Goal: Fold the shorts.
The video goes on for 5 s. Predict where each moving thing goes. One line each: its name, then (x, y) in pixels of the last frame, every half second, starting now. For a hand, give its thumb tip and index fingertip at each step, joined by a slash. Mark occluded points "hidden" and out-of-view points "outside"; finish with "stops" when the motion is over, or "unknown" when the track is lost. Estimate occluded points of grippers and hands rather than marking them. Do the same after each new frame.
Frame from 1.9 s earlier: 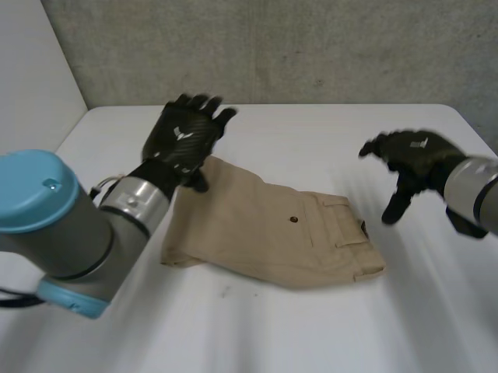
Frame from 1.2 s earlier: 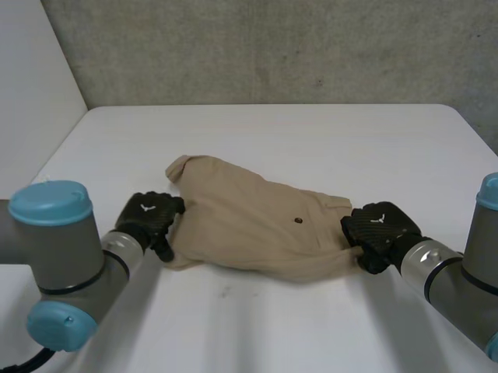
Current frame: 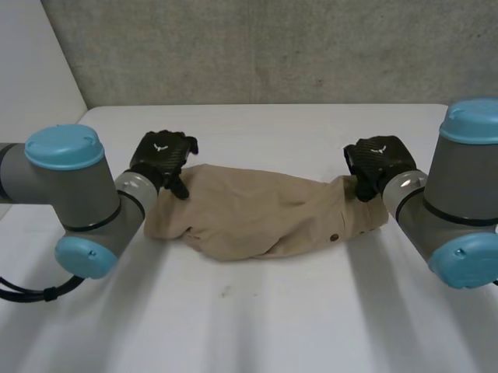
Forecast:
khaki shorts: (261, 212) (262, 214) (262, 213) (259, 204) (263, 204) (272, 220) (272, 237) (271, 254) (267, 262) (262, 254) (253, 222)
left robot hand: (184, 195)/(195, 149) (180, 219)/(191, 173) (174, 230)/(184, 185) (158, 189)/(167, 150) (161, 160)/(169, 113) (179, 167)/(188, 107) (177, 200)/(188, 153) (174, 234)/(188, 200) (165, 240)/(175, 222) (162, 211)/(172, 191) (159, 172)/(168, 153)
right robot hand: (362, 196)/(352, 172) (363, 216)/(347, 176) (366, 224)/(345, 175) (375, 189)/(356, 152) (376, 159)/(362, 119) (369, 164)/(355, 109) (362, 203)/(341, 154) (356, 243)/(328, 199) (356, 264)/(336, 236) (347, 238)/(329, 203) (342, 212)/(323, 178)

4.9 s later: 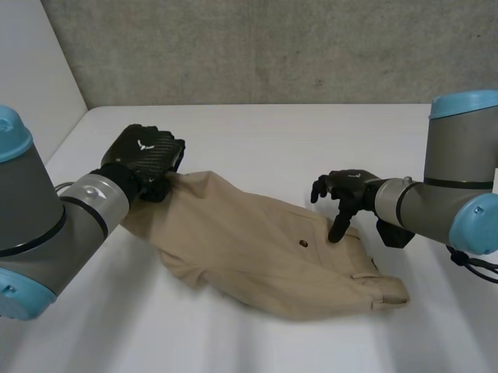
khaki shorts: (261, 247) (218, 121) (199, 63) (249, 199) (249, 202) (256, 179) (272, 120) (279, 144) (261, 82) (258, 131) (263, 237)
left robot hand: (164, 193)/(174, 172) (137, 90)/(144, 77) (133, 62)/(139, 50) (179, 230)/(193, 182) (182, 221)/(196, 170) (172, 165)/(179, 130) (126, 56)/(124, 30) (131, 40)/(131, 18) (134, 29)/(140, 10) (150, 173)/(161, 146) (147, 321)/(166, 288)
right robot hand: (334, 238)/(314, 200) (374, 108)/(359, 89) (391, 61)/(380, 52) (347, 238)/(334, 216) (350, 246)/(337, 222) (364, 197)/(351, 172) (395, 75)/(385, 45) (387, 69)/(376, 42) (384, 48)/(372, 18) (370, 166)/(354, 136) (366, 302)/(345, 279)

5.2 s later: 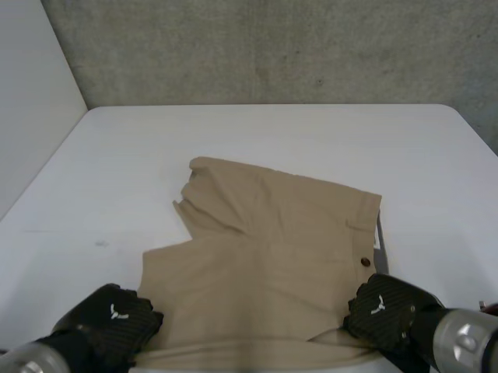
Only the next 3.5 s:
khaki shorts: (261, 272) (267, 244) (274, 219) (274, 216) (274, 212) (275, 210) (279, 208) (282, 208)
left robot hand: (135, 360)/(157, 326) (162, 253)/(182, 223) (198, 170)/(210, 145) (188, 183)/(200, 143) (178, 195)/(191, 141) (171, 209)/(184, 148) (172, 218)/(185, 158) (178, 217)/(193, 152)
right robot hand: (372, 347)/(347, 326) (360, 272)/(336, 250) (357, 213)/(338, 186) (362, 230)/(343, 189) (367, 247)/(348, 192) (377, 253)/(362, 205) (390, 245)/(379, 219) (393, 242)/(382, 215)

